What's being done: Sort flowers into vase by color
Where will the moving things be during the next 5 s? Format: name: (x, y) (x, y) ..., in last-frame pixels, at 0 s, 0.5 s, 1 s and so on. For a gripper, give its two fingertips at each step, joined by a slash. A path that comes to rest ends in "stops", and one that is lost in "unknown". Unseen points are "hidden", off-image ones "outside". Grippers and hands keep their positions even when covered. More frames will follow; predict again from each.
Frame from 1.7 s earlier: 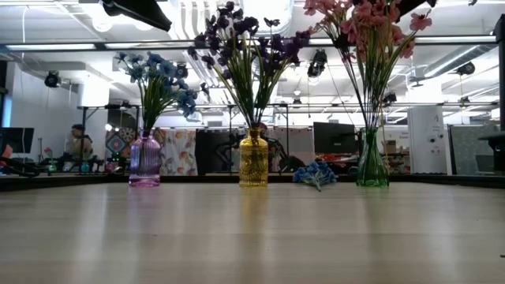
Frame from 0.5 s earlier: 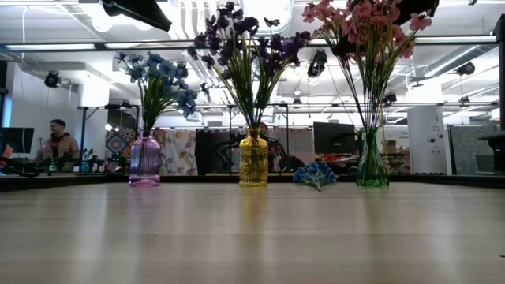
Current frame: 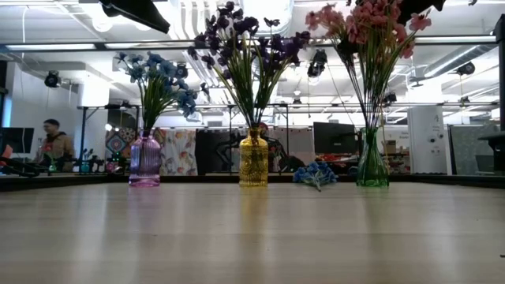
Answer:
pink flower bunch: (346, 65) (344, 72) (343, 79) (342, 85) stops
robot's left gripper: (167, 30)/(167, 28) (167, 30)/(167, 28) (167, 30)/(168, 27) (167, 29)/(168, 27) (170, 25)/(171, 22) (176, 17)/(177, 13) (185, 21)/(186, 14) (193, 15)/(195, 1) (240, 41)/(249, 26) (278, 90)/(300, 83) (295, 156)/(318, 155)
robot's right gripper: (337, 49)/(339, 53) (344, 45)/(348, 51) (355, 23)/(362, 31) outside/(358, 3) outside outside outside outside outside outside outside

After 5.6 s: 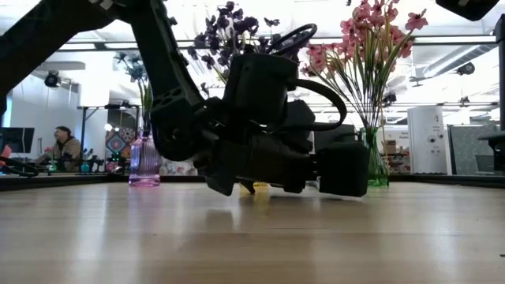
blue flower bunch: hidden hidden hidden hidden hidden (318, 175) (321, 175) (324, 175) (337, 176) (329, 177) (325, 177)
robot's left gripper: (314, 171)/(338, 172) (314, 175)/(337, 176) (315, 178)/(339, 178) (311, 187)/(325, 186) (325, 188)/(326, 188) (325, 186)/(338, 182) (319, 182)/(344, 177) (322, 187)/(327, 186) (310, 198)/(310, 198) (280, 198)/(286, 199) (255, 193)/(276, 197)
robot's right gripper: outside outside/(466, 2) outside/(462, 3) outside/(460, 3) outside/(463, 5) outside/(463, 5) outside/(462, 6) outside/(462, 6) outside/(462, 6) outside/(466, 10) outside/(466, 11)

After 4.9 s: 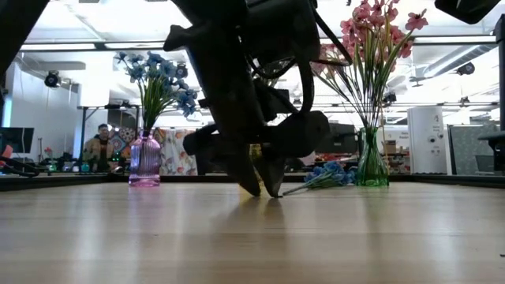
robot's left gripper: (255, 194)/(274, 196) (263, 157)/(282, 161) (286, 141)/(308, 144) (296, 162)/(318, 171) (313, 161)/(335, 164) (309, 160)/(328, 162) (311, 178)/(327, 179) (308, 188)/(309, 188) (296, 194)/(296, 194) (289, 187)/(305, 188) (302, 167)/(322, 170)
robot's right gripper: outside/(466, 11) outside/(466, 10) outside/(470, 8) outside/(469, 8) outside/(462, 9) outside/(456, 11) outside/(456, 11) outside/(457, 11) outside/(459, 11) outside/(460, 11) outside

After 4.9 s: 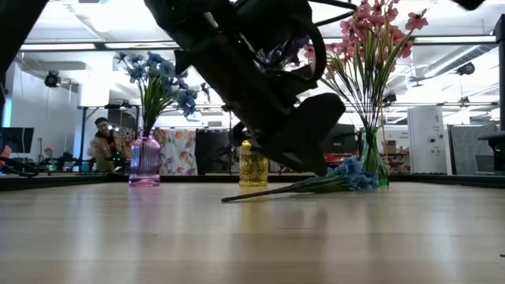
blue flower bunch: (322, 180) (322, 180) (322, 180) (328, 176) (329, 151) (264, 65) (187, 7) (181, 0) hidden (220, 0) (221, 0)
robot's left gripper: (302, 167)/(322, 169) (305, 170)/(322, 175) (296, 184)/(313, 190) (300, 189)/(301, 189) (287, 165)/(287, 165) (240, 64)/(240, 64) outside outside outside outside outside
robot's right gripper: outside outside outside outside outside outside/(466, 7) outside outside outside outside outside

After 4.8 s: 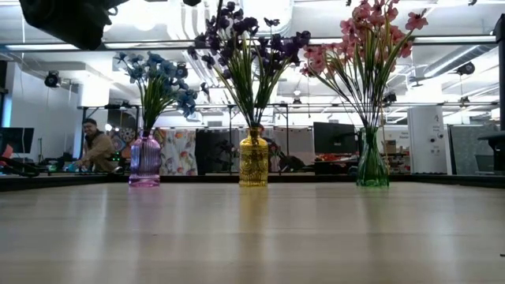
blue flower bunch: (221, 0) (222, 0) (231, 0) (234, 0) (236, 0) (276, 0) (293, 0) stops

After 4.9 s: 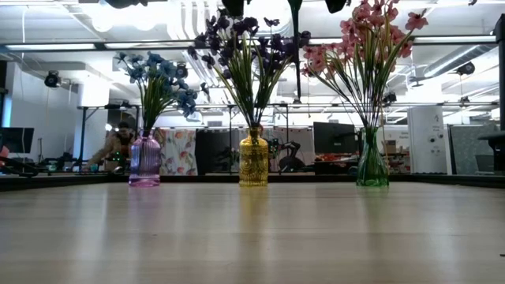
blue flower bunch: (295, 2) (295, 2) (294, 2) hidden (173, 0) (150, 7) (142, 22) (139, 32) (138, 38) (138, 43) (138, 48)
robot's left gripper: outside outside outside outside outside (156, 7)/(156, 7) (143, 20)/(143, 20) (138, 33)/(138, 33) (137, 38)/(137, 38) (140, 42)/(140, 42) (139, 48)/(139, 48)

